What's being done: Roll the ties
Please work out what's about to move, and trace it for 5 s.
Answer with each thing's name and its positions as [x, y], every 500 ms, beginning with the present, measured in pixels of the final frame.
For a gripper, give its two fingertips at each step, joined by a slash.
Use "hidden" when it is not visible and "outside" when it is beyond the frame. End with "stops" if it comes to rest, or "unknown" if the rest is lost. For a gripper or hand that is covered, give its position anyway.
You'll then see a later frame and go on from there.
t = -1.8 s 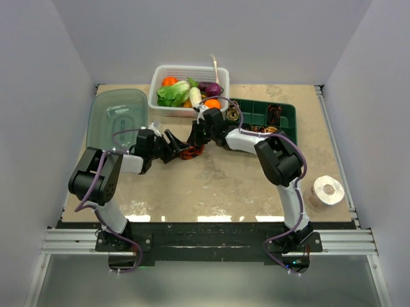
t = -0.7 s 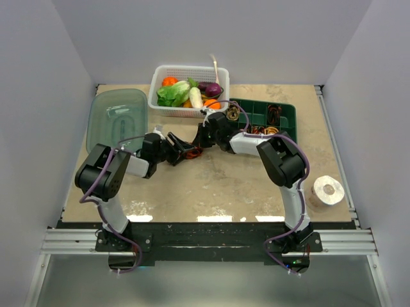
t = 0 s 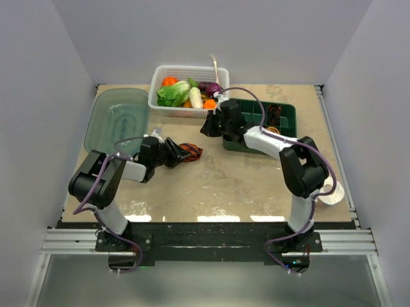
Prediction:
orange and navy striped tie: [190, 152] [185, 140] [183, 138] [192, 148] [195, 153] stops
robot's left gripper: [186, 157]/[190, 153] [181, 144]/[187, 142] [179, 142]/[185, 143] [187, 151]/[190, 155] [188, 154]/[190, 160] [188, 157]/[189, 162] [187, 155]/[189, 161] [186, 156]/[188, 162] [187, 156]/[188, 162] stops
robot's right gripper: [201, 131]/[203, 131] [199, 133]/[210, 131] [201, 121]/[209, 115] [201, 126]/[200, 115] [193, 143]/[188, 134] [193, 139]/[187, 139] [194, 140]/[188, 144] [196, 124]/[195, 114] [196, 135]/[197, 123] [196, 147]/[194, 133] [197, 153]/[194, 137]

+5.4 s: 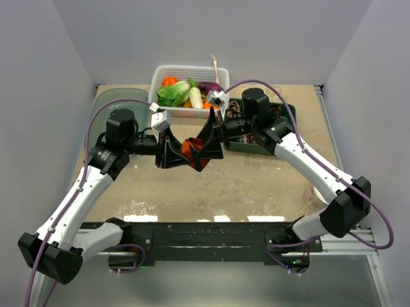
orange and navy striped tie: [195, 153] [196, 151] [196, 149] [195, 145] [196, 134] [217, 111] [248, 98] hidden hidden hidden hidden
robot's left gripper: [191, 154]/[191, 161] [191, 151]/[192, 158] [192, 149]/[193, 155] [191, 145]/[193, 153] [176, 130]/[191, 144] [156, 125]/[177, 133] [154, 131]/[176, 135] stops
robot's right gripper: [195, 156]/[195, 141] [197, 159]/[196, 145] [196, 157]/[196, 150] [195, 152]/[195, 149] [192, 143]/[194, 140] [215, 114]/[219, 113] [248, 99]/[254, 99] [256, 96]/[261, 97] [261, 105]/[266, 106] [260, 110]/[265, 111] [258, 113]/[262, 114]

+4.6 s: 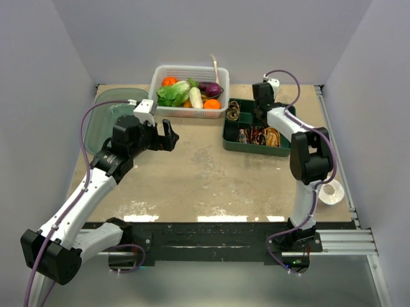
robot's right gripper: [260, 111]/[265, 112] [257, 113]/[262, 114] [256, 114]/[261, 115] [255, 119]/[260, 119] [251, 116]/[263, 117] [246, 114]/[264, 115] [251, 112]/[264, 113] [261, 111]/[263, 112] [263, 119]/[263, 119] [259, 109]/[264, 110] [252, 92]/[274, 96]

